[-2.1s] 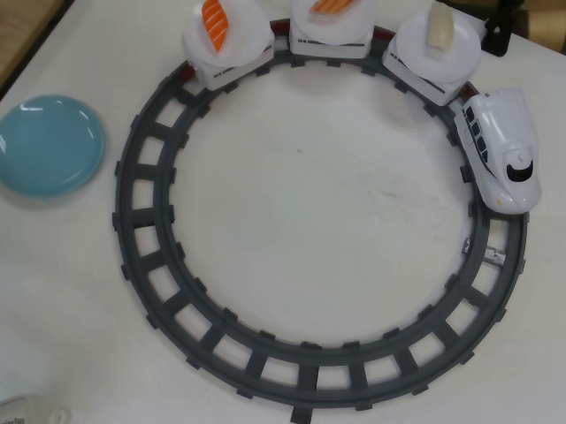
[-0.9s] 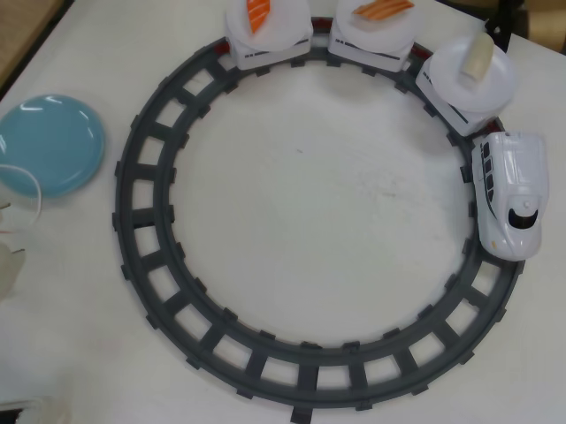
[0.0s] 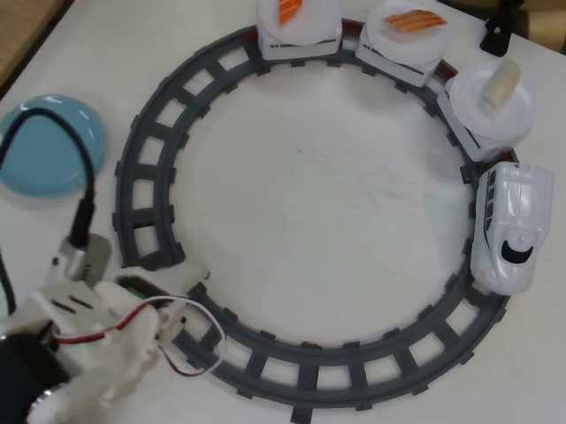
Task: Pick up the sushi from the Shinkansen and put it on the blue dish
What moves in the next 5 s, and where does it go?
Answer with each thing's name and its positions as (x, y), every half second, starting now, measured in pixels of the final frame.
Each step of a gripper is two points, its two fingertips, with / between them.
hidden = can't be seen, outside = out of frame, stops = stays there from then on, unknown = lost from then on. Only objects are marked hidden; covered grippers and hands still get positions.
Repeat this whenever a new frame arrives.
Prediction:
cream-white sushi: (501, 85) (513, 101) (523, 118) (530, 137) (536, 158) (541, 179) (542, 200) (540, 221) (536, 241) (530, 260) (523, 280)
bright orange salmon sushi: (290, 2) (309, 1) (327, 1) (346, 2) (366, 5) (386, 9) (405, 14) (422, 21) (439, 31) (456, 41) (471, 53)
brown-striped orange sushi: (416, 21) (432, 30) (447, 40) (462, 52) (478, 66) (491, 81) (502, 96) (511, 112) (519, 130) (526, 148) (530, 167)
white toy Shinkansen locomotive: (513, 227) (509, 245) (503, 261) (496, 279) (486, 296) (474, 311) (461, 325) (445, 337) (429, 348) (411, 358) (391, 366)
train car with white plate: (488, 111) (498, 127) (506, 141) (513, 159) (518, 177) (522, 195) (522, 213) (518, 232) (515, 250) (508, 268) (499, 285)
train car with white plate: (405, 39) (421, 48) (436, 58) (451, 69) (464, 80) (476, 94) (487, 108) (496, 123) (504, 139) (511, 156) (518, 174)
train car with white plate: (300, 15) (318, 14) (336, 15) (352, 18) (370, 23) (388, 30) (404, 38) (419, 47) (434, 56) (450, 68) (463, 79)
white robot gripper: (208, 274)/(199, 286) (281, 277)/(273, 292) (291, 276)/(283, 292) (298, 271)/(291, 289) (319, 274)/(310, 289) (332, 289)/(323, 304) (355, 313)/(348, 327) (368, 322)/(361, 337) (372, 327)/(365, 343) (377, 335)/(371, 351) (385, 352)/(379, 367)

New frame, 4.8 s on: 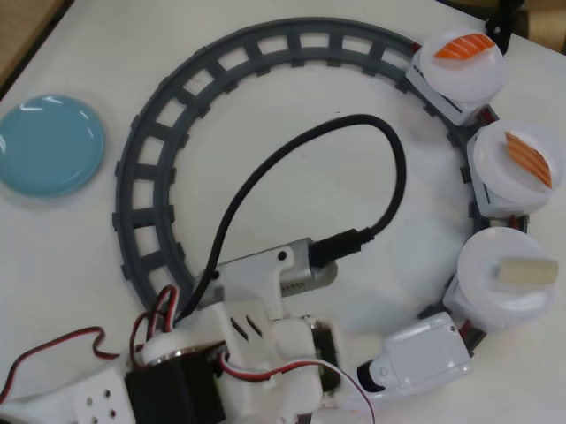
cream-white sushi: (526, 272) (516, 292) (503, 310) (489, 328) (475, 344) (460, 355) (435, 370) (415, 377) (400, 365) (385, 349) (271, 220)
bright orange salmon sushi: (465, 48) (479, 62) (491, 78) (504, 94) (515, 111) (523, 129) (529, 149) (535, 168) (537, 183) (539, 196) (536, 218)
brown-striped orange sushi: (529, 160) (531, 179) (530, 200) (529, 220) (527, 241) (520, 259) (512, 279) (502, 296) (493, 308) (485, 320) (467, 335)
white toy Shinkansen locomotive: (399, 363) (378, 370) (355, 371) (332, 373) (309, 374) (287, 369) (265, 362) (245, 353) (232, 346) (219, 338) (204, 327)
train car with white plate: (503, 278) (493, 295) (479, 310) (465, 324) (450, 338) (434, 348) (416, 357) (397, 364) (380, 368) (364, 372) (339, 372)
train car with white plate: (516, 166) (520, 185) (519, 204) (519, 223) (516, 242) (511, 260) (503, 278) (492, 295) (484, 306) (477, 315) (460, 330)
train car with white plate: (459, 75) (470, 87) (481, 103) (493, 119) (503, 135) (511, 150) (517, 167) (521, 185) (522, 198) (523, 210) (519, 231)
white robot gripper: (382, 344)/(376, 358) (392, 360)/(386, 377) (414, 357)/(406, 385) (436, 353)/(426, 393) (449, 342)/(446, 393) (449, 340)/(451, 385) (433, 352)/(434, 387) (418, 364)/(414, 389) (404, 354)/(397, 376) (390, 338)/(381, 360) (268, 208)/(262, 229)

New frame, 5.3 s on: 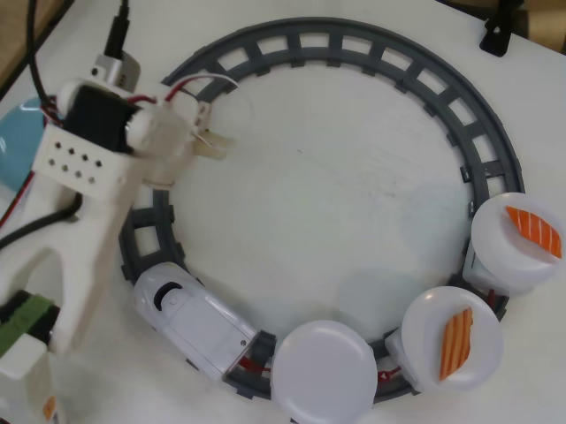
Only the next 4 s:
cream-white sushi: (203, 142) (141, 134) (78, 126) (16, 117) (19, 129) (19, 132) stops
bright orange salmon sushi: (535, 231) (528, 251) (521, 271) (514, 291) (501, 310) (487, 327) (468, 341) (449, 356) (429, 368)
brown-striped orange sushi: (456, 344) (435, 353) (414, 362) (393, 372) (370, 377) (345, 378) (320, 375) (296, 372) (271, 367)
white toy Shinkansen locomotive: (195, 320) (183, 303) (171, 286) (159, 269) (151, 252) (145, 231) (142, 212) (139, 192) (138, 173)
train car with white plate: (325, 373) (302, 368) (279, 363) (256, 359) (237, 350) (218, 339) (201, 324) (184, 309) (168, 292)
train car with white plate: (450, 339) (430, 348) (409, 357) (389, 367) (368, 371) (346, 374) (322, 371) (298, 369) (276, 365)
train car with white plate: (516, 243) (508, 261) (500, 279) (492, 298) (479, 314) (465, 328) (447, 339) (429, 351) (410, 360)
white robot gripper: (195, 130)/(191, 151) (133, 123)/(131, 144) (70, 115)/(72, 138) (8, 108)/(12, 131) (11, 119)/(15, 141) (11, 120)/(15, 144) outside outside outside

